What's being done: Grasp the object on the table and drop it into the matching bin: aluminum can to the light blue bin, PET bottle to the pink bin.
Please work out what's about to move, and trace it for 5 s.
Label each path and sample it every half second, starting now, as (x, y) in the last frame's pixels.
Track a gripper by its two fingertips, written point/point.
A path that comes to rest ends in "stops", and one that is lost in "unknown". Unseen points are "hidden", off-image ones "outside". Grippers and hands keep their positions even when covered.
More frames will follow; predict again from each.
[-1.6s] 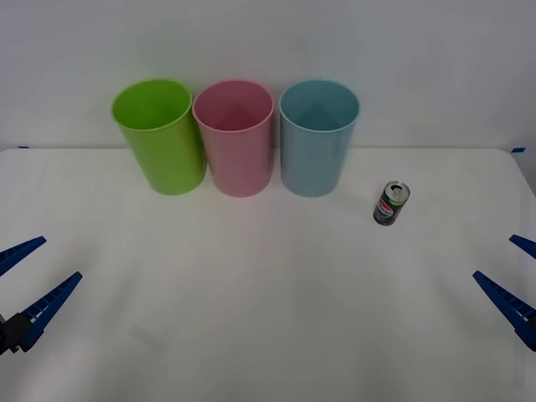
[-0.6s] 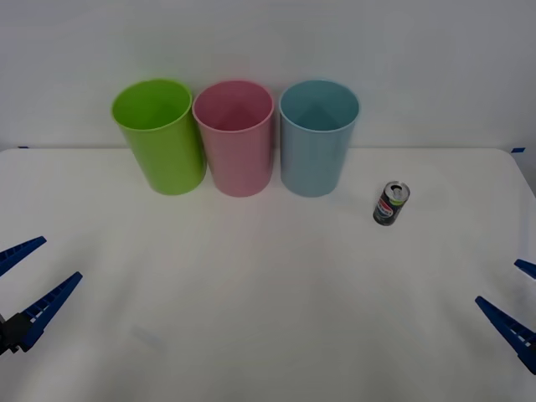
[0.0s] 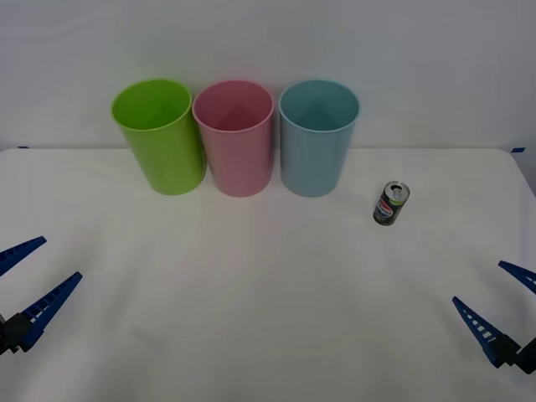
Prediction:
robot's right gripper: (458, 297)/(501, 265) (423, 276)/(465, 252) (401, 254)/(443, 237) (387, 235)/(429, 221) (378, 217)/(418, 207) (373, 201)/(416, 193) (369, 198)/(412, 191) (370, 197)/(410, 191) (385, 196)/(393, 194) (383, 197)/(386, 196) (385, 197)/(388, 196)

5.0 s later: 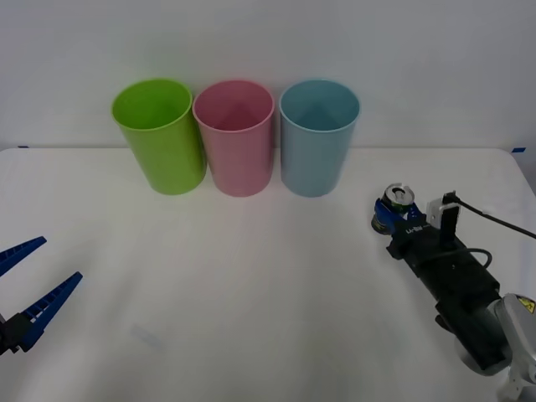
black Pepsi can: (392, 209) (391, 178) (390, 147) (375, 110) (347, 74) (331, 59) (326, 65) (322, 75) hidden hidden hidden
robot's right gripper: (385, 197)/(388, 196) (377, 181)/(380, 180) (378, 142)/(381, 141) (367, 91)/(370, 90) (333, 59)/(336, 58) (320, 42)/(322, 42) (318, 45)/(323, 44) (304, 47)/(343, 40) (316, 52)/(358, 44) (336, 83)/(377, 69) (364, 149)/(406, 125)

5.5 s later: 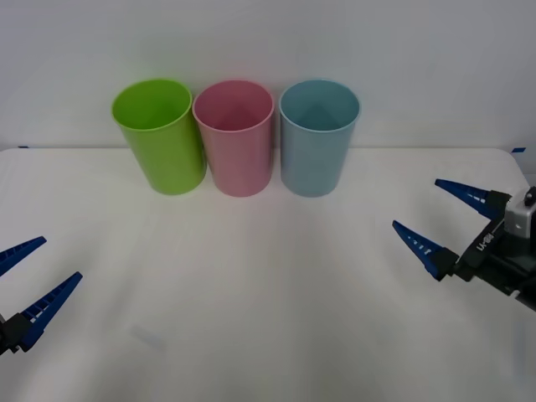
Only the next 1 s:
robot's right gripper: (398, 219)/(437, 182) (437, 292)/(476, 249) (463, 336)/(503, 291)

